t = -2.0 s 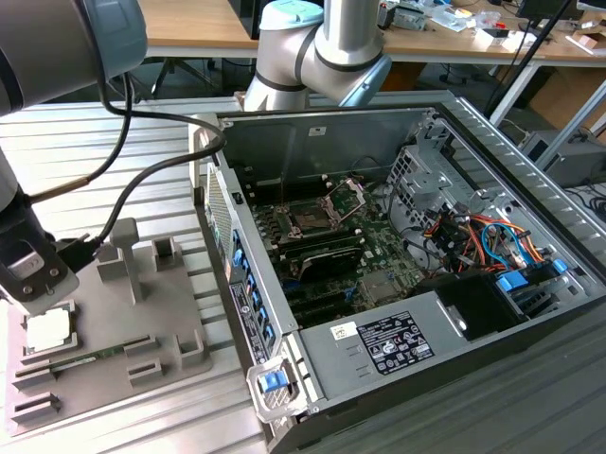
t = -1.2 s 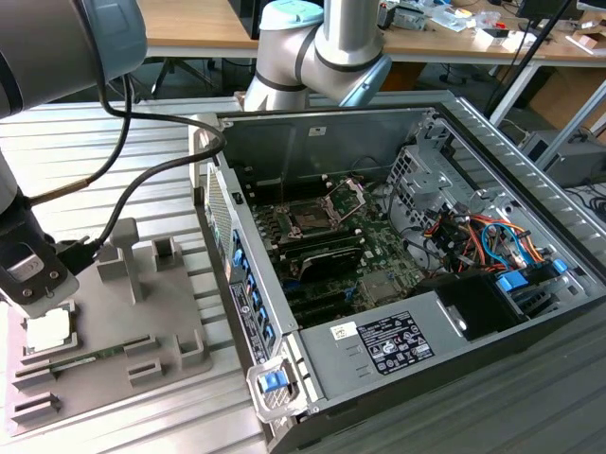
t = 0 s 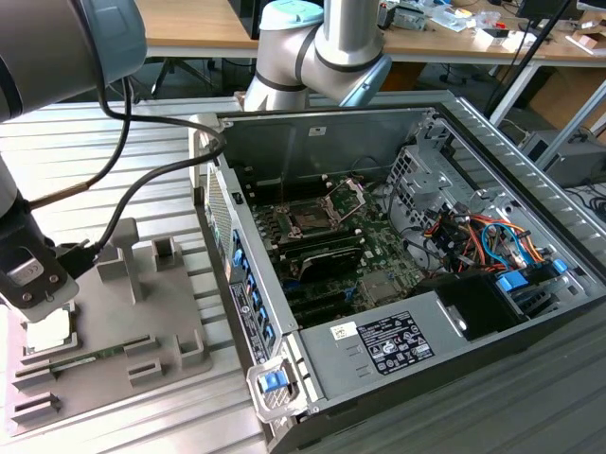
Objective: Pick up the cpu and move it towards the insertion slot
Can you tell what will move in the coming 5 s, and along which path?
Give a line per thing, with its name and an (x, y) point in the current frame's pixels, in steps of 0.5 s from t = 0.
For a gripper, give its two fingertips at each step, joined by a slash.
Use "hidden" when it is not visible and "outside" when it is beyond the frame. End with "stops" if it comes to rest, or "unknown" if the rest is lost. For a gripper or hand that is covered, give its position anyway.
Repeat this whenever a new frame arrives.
robot gripper: (25, 309)/(34, 307) (25, 311)/(34, 309) (24, 313)/(34, 311) (23, 314)/(33, 312) (22, 315)/(32, 313) (21, 316)/(31, 314) (20, 317)/(32, 315) (18, 317)/(34, 314) (16, 317)/(36, 314) (14, 318)/(39, 313) (10, 318)/(43, 312)

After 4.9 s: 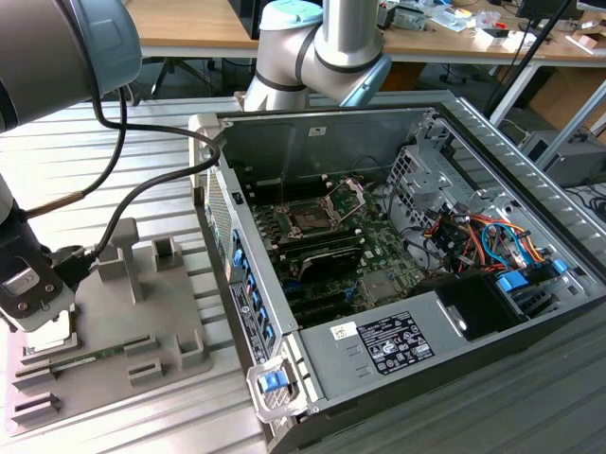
robot gripper: (12, 318)/(41, 313) (2, 319)/(54, 310) (0, 320)/(57, 309) (0, 320)/(57, 310) (0, 321)/(58, 310) (1, 322)/(59, 311) (3, 324)/(62, 313) (7, 325)/(66, 315) (9, 328)/(68, 317) (11, 330)/(70, 319) (13, 331)/(72, 321)

